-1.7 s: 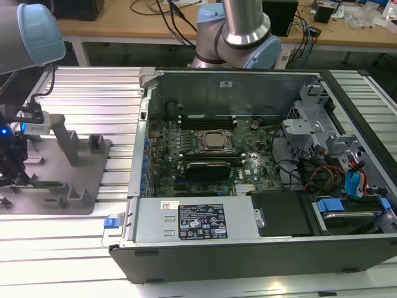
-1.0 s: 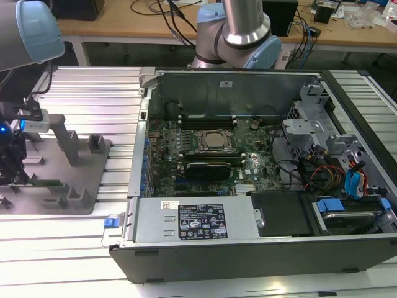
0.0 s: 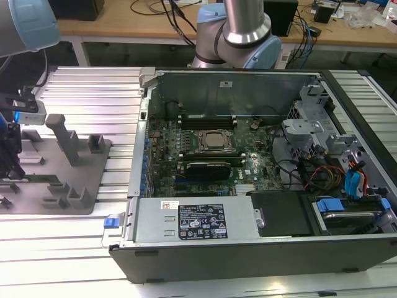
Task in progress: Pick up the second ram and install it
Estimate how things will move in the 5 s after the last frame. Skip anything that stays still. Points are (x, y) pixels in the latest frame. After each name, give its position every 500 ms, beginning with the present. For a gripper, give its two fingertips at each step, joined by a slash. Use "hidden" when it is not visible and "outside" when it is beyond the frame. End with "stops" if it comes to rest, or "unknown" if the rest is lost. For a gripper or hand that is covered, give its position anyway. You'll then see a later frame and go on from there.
green RAM stick: (26, 179) (25, 177) (22, 174) (18, 169) (15, 164) (11, 159) (8, 156) (4, 151) (0, 146) (0, 141) (0, 137)
gripper: (19, 185)/(19, 185) (17, 182)/(17, 182) (15, 180)/(15, 180) (12, 175)/(12, 175) (7, 170)/(7, 170) (5, 166)/(5, 166) (1, 161)/(1, 161) outside outside outside outside

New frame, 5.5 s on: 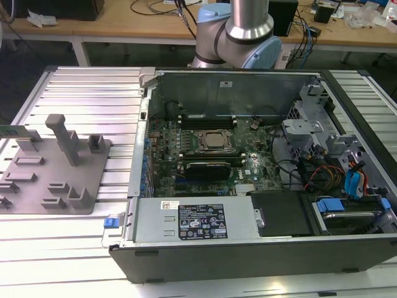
green RAM stick: (0, 132) (0, 126) (0, 124) (0, 119) (0, 112) (0, 108) (0, 105) (0, 101) (6, 100) (11, 100) (17, 100)

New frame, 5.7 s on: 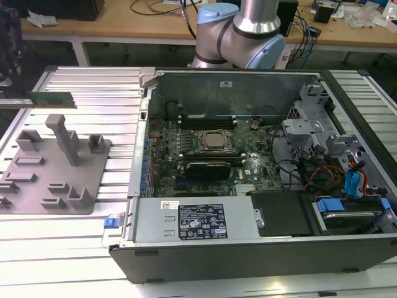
green RAM stick: (25, 100) (40, 100) (58, 100) (81, 101) (103, 102) (124, 103) (144, 104) (163, 106) (178, 106) (194, 108) (208, 110)
gripper: (23, 106)/(23, 106) (41, 106)/(41, 106) (57, 106)/(57, 106) (83, 107)/(83, 107) (102, 108)/(102, 108) (117, 108)/(117, 108) (134, 109)/(134, 109) (148, 110)/(148, 110) (173, 111)/(173, 111) (192, 111)/(192, 111) (201, 115)/(201, 115)

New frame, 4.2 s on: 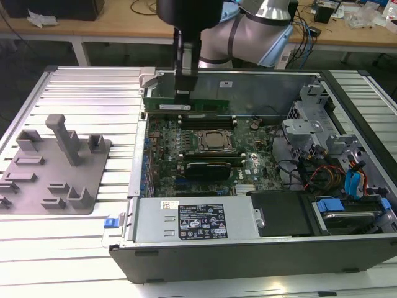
green RAM stick: (186, 106) (200, 109) (209, 112) (215, 117) (217, 119) (218, 120) (217, 123) (216, 125) (215, 127) (215, 130) (215, 132)
gripper: (180, 111)/(180, 111) (195, 112)/(195, 112) (205, 116)/(205, 116) (211, 122)/(211, 122) (213, 124)/(213, 124) (213, 125)/(213, 125) (212, 124)/(212, 124) (211, 126)/(211, 126) (211, 129)/(211, 129) (210, 133)/(210, 133) (210, 137)/(210, 137)

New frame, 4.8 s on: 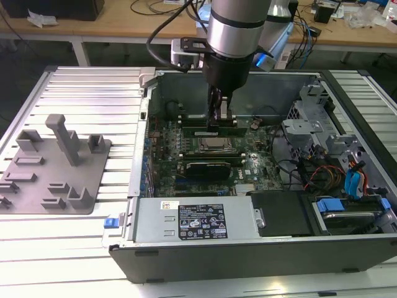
green RAM stick: (215, 132) (215, 132) (215, 132) (215, 132) (214, 134) (214, 136) (213, 138) (213, 140) (213, 141) (213, 142) (213, 144)
gripper: (210, 135)/(210, 135) (210, 137)/(210, 137) (210, 137)/(210, 137) (210, 137)/(210, 137) (209, 137)/(209, 137) (209, 141)/(209, 141) (208, 143)/(208, 143) (208, 144)/(208, 144) (208, 145)/(208, 145) (208, 146)/(208, 146) (208, 148)/(208, 148)

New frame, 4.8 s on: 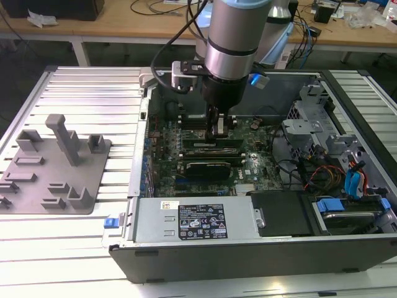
gripper: (208, 147)/(208, 147) (208, 149)/(208, 149) (208, 150)/(208, 150) (208, 151)/(208, 151) (208, 152)/(208, 152) (208, 152)/(208, 152) (208, 153)/(208, 153) stops

